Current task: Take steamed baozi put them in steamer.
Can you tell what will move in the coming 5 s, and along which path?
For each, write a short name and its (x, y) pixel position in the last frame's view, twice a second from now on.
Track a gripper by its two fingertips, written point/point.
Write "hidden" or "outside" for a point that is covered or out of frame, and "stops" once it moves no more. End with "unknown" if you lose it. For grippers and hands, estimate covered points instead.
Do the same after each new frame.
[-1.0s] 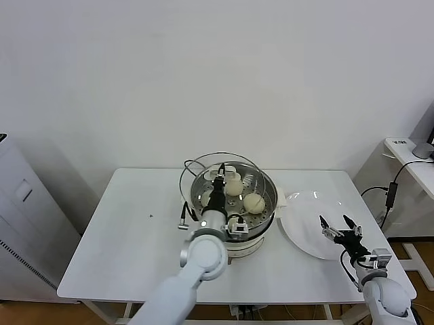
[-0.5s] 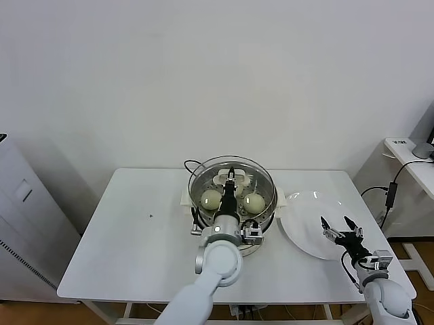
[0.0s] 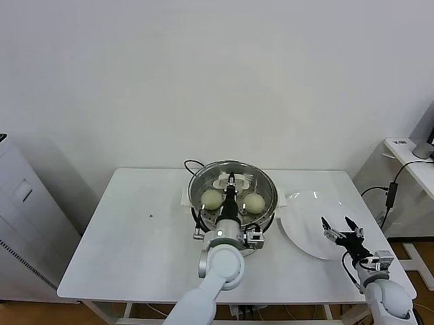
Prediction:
robot's left gripper: (231, 172)/(231, 174) (231, 175)/(231, 176) (233, 174)/(232, 175) (235, 175)/(235, 177) (236, 175)/(236, 179) (234, 167)/(242, 184) (200, 160)/(224, 179) (151, 169)/(178, 177) (126, 193)/(151, 195) (127, 205)/(151, 206) (127, 208)/(151, 209)
robot's right gripper: (347, 219)/(325, 218) (347, 220)/(325, 219) (348, 223)/(325, 222) (348, 222)/(326, 221) (348, 222)/(326, 221) (350, 221)/(327, 220) (346, 213)/(323, 213) (352, 208)/(328, 208) (358, 207)/(333, 207) (357, 211)/(332, 210) (354, 213)/(329, 213)

